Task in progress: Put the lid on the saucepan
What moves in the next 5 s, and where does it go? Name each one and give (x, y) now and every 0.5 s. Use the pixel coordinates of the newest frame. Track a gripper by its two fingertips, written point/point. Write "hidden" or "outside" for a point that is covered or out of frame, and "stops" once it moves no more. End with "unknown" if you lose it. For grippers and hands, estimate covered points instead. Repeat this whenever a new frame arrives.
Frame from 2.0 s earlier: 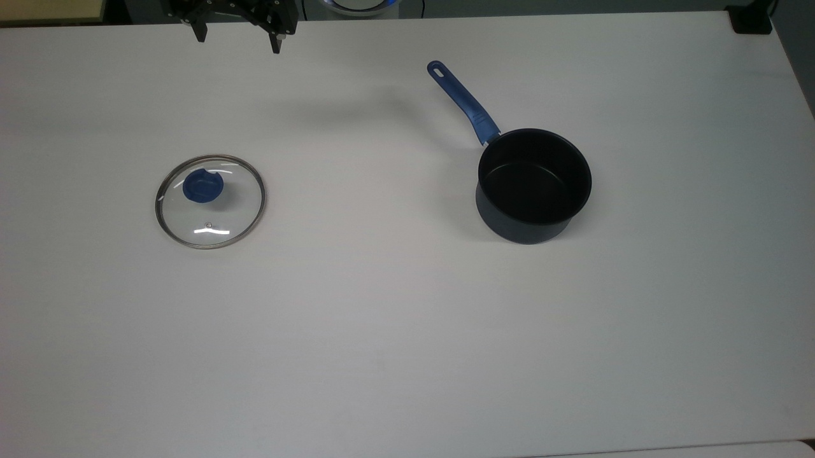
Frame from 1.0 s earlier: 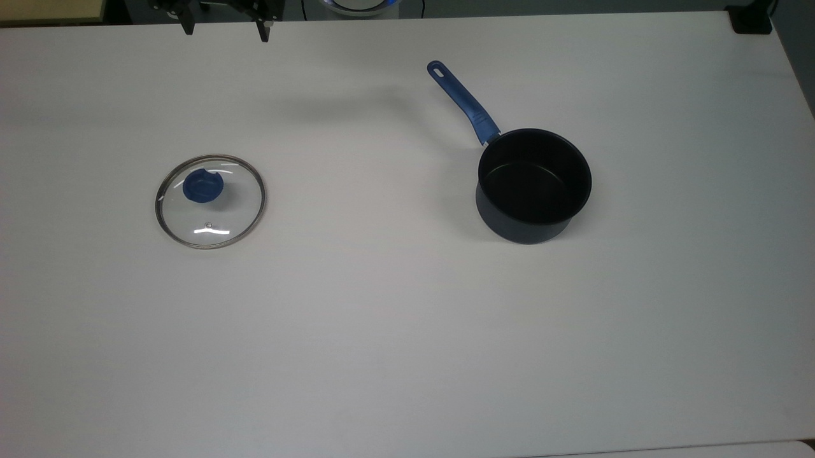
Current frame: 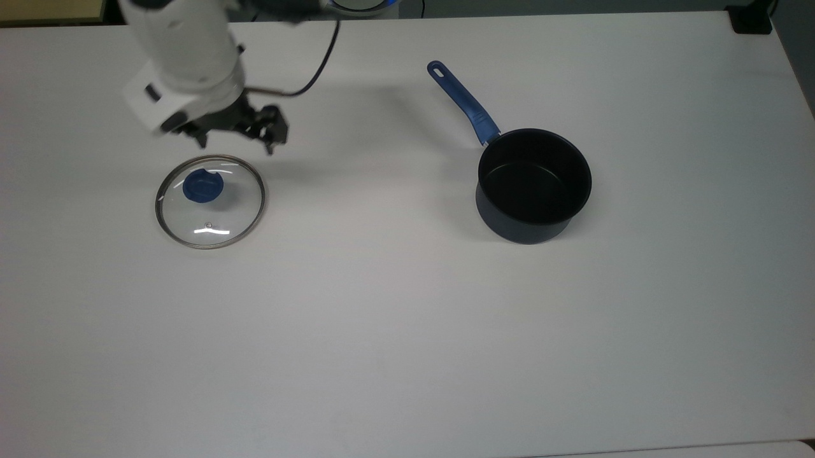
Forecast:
glass lid with blue knob: (210, 201) (210, 201) (210, 201) (210, 201) (210, 201) (209, 201) (205, 199) (199, 195) (207, 191) (255, 187) (349, 179)
gripper: (208, 142)/(269, 148) (167, 162)/(225, 171) (157, 175)/(213, 185) (161, 177)/(216, 187) (168, 180)/(224, 189) (180, 184)/(226, 191) (184, 186)/(219, 191) (172, 180)/(208, 185) (168, 175)/(208, 179) (218, 174)/(258, 174) (324, 165)/(363, 162)

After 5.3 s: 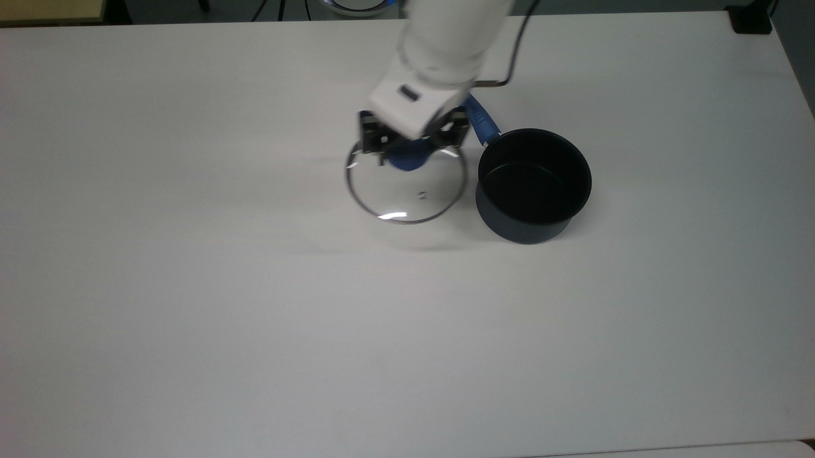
glass lid with blue knob: (406, 174) (475, 158) (511, 158) (525, 165) (534, 171) stops
gripper: (375, 161)/(413, 159) (455, 144)/(491, 142) (494, 145)/(527, 142) (510, 154)/(542, 151) (516, 159)/(548, 157) (519, 166)/(551, 163) (518, 166)/(551, 164) (512, 164)/(562, 161) (519, 156)/(572, 152) (494, 106)/(554, 105) (378, 77)/(446, 79)

